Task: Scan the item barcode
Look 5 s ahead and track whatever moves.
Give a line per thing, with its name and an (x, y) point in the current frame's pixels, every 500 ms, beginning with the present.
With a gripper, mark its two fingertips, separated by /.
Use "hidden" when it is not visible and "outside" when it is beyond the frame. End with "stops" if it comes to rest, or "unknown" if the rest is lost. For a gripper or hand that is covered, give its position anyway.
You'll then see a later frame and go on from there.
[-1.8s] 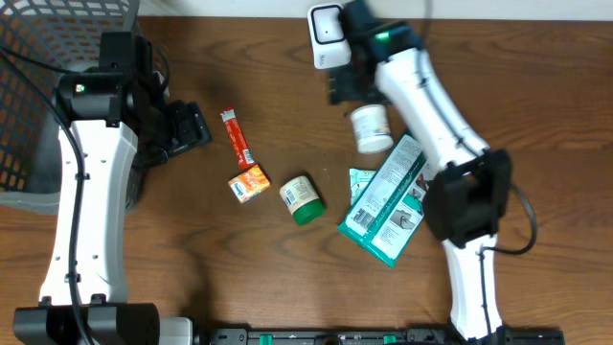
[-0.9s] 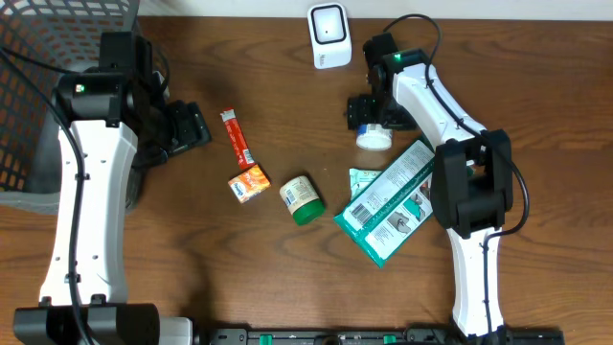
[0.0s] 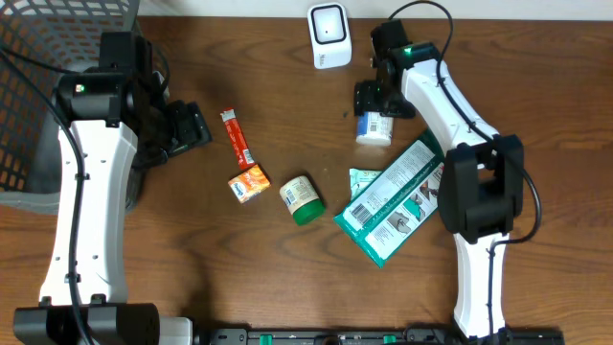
white jar with blue label: (374, 124) (369, 127) (331, 132) (306, 124) hidden hidden hidden (343, 135) (339, 141) (330, 144) (327, 147)
robot's right gripper: (359, 109)/(392, 112) (351, 115)/(383, 116) (314, 121)/(345, 116) (287, 108)/(320, 101) (283, 121)/(313, 113) (289, 121)/(321, 112) (306, 120)/(342, 113) (320, 122)/(354, 119) (325, 137)/(358, 133) (312, 133)/(344, 128) (304, 139)/(346, 130)

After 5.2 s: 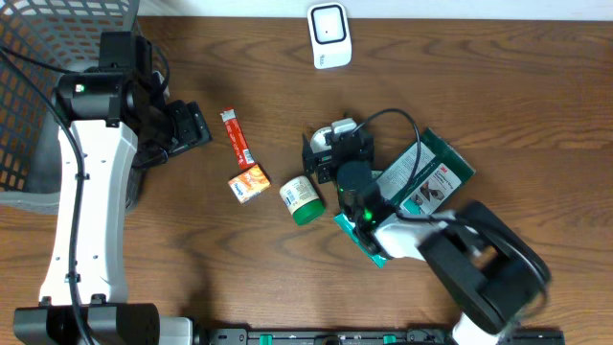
robot's right gripper: (305, 134)/(348, 123) (333, 109)/(384, 97) (319, 141)/(366, 135) (320, 146)/(354, 145) (308, 138)/(351, 137) (309, 141)/(353, 140) (304, 142)/(347, 137) (307, 149)/(350, 144) (308, 153)/(350, 147) (309, 156)/(348, 151) (314, 159)/(347, 156)

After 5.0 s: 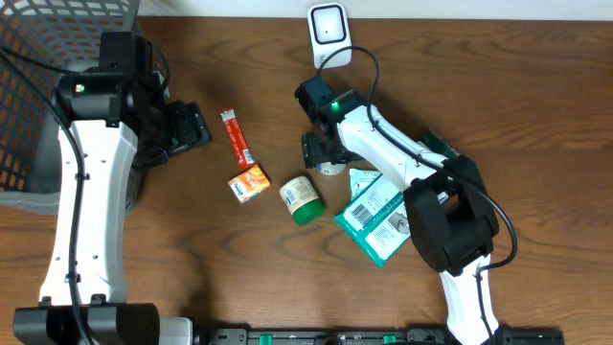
robot's right gripper: (314, 159)/(347, 156) (314, 155)/(346, 151) (311, 153)/(345, 142) (308, 152)/(348, 135) (308, 146)/(351, 139) (312, 154)/(346, 149) (315, 150)/(349, 145) (308, 107)/(346, 98) (313, 41)/(353, 32) outside outside

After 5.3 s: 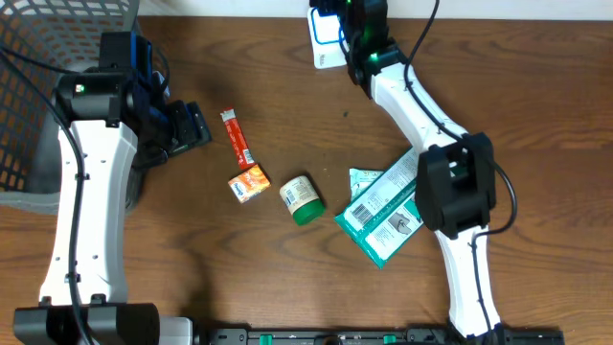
white jar with blue label: hidden hidden hidden hidden hidden (459, 47) (520, 124) (547, 159) stops
robot's right gripper: outside outside outside outside outside (458, 56)/(501, 54) (527, 128)/(563, 140) (544, 156)/(555, 161) (527, 149)/(569, 171) (557, 120)/(604, 144) (557, 120)/(603, 144)

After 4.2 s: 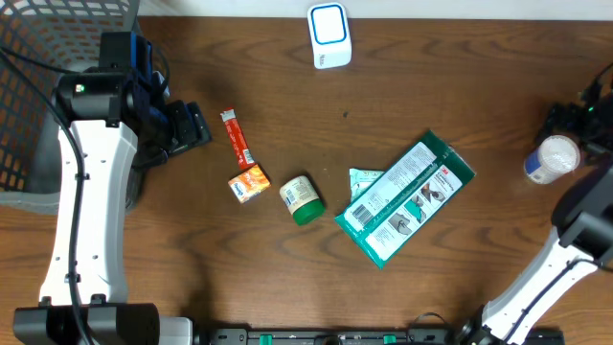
robot's right gripper: (541, 136)/(584, 159) (557, 120)/(603, 144) (555, 121)/(602, 145) (568, 130)/(579, 136) (551, 120)/(581, 139) (532, 99)/(566, 127) (512, 110)/(522, 120) (424, 102)/(461, 116) (339, 116)/(381, 115) (335, 127)/(381, 119) (352, 124)/(390, 114)

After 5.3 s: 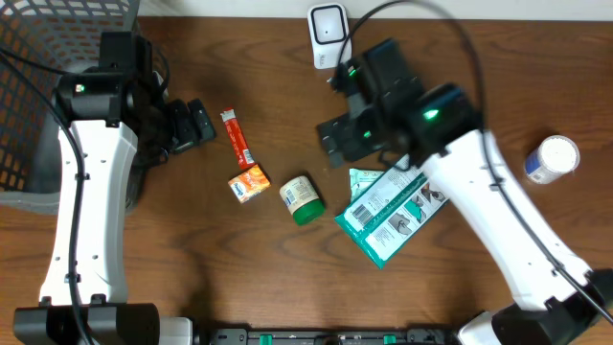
jar with green lid: (302, 199) (302, 199) (302, 199) (304, 200) (314, 202) (321, 204) (324, 205) hidden hidden (318, 203) (319, 203)
robot's right gripper: (323, 142)/(369, 123) (281, 188)/(317, 164) (284, 222)/(317, 195) (294, 222)/(319, 201) (305, 207)/(326, 191) (311, 166)/(332, 152) (296, 202)/(335, 180) (298, 207)/(344, 198) (297, 204)/(335, 203) (286, 191)/(326, 181) (300, 182)/(333, 176)

